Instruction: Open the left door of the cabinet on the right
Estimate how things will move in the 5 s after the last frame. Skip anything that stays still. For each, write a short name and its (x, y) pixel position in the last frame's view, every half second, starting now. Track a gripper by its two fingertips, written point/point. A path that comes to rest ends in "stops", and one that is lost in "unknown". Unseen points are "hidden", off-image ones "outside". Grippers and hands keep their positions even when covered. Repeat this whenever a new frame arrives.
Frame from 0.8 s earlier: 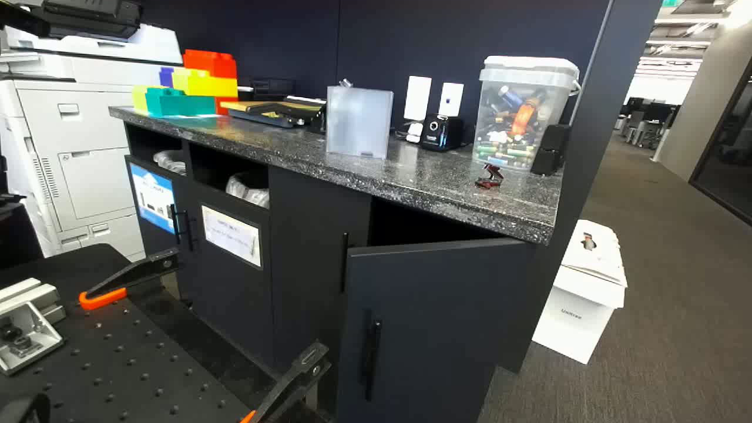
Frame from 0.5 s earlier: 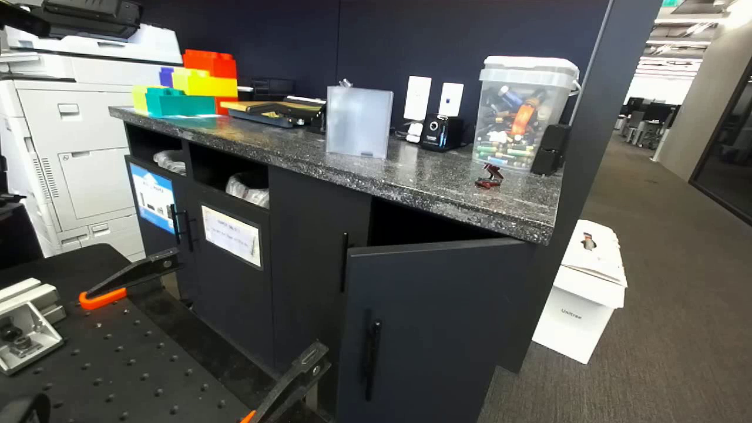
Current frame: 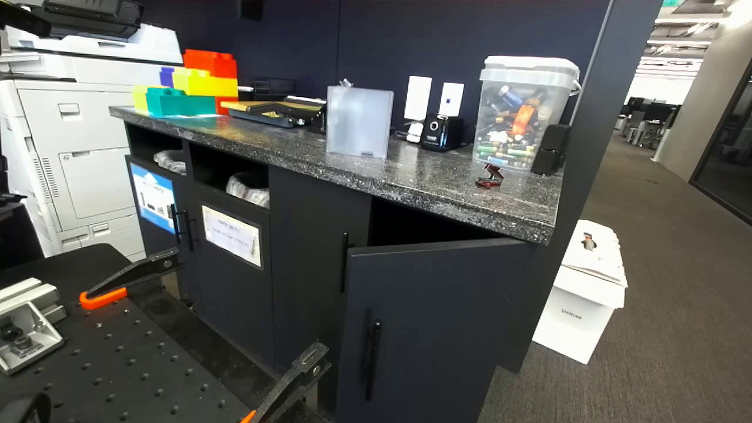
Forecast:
gripper: (250, 15)/outside (240, 138)/(208, 122) (289, 218)/(264, 202) (309, 254)/(289, 241) (325, 271)/(308, 260) (347, 277)/(330, 267) (353, 268)/(338, 260) (351, 273)/(345, 270) (347, 274)/(343, 272) (337, 279)/(332, 277) (313, 288)/(307, 287)

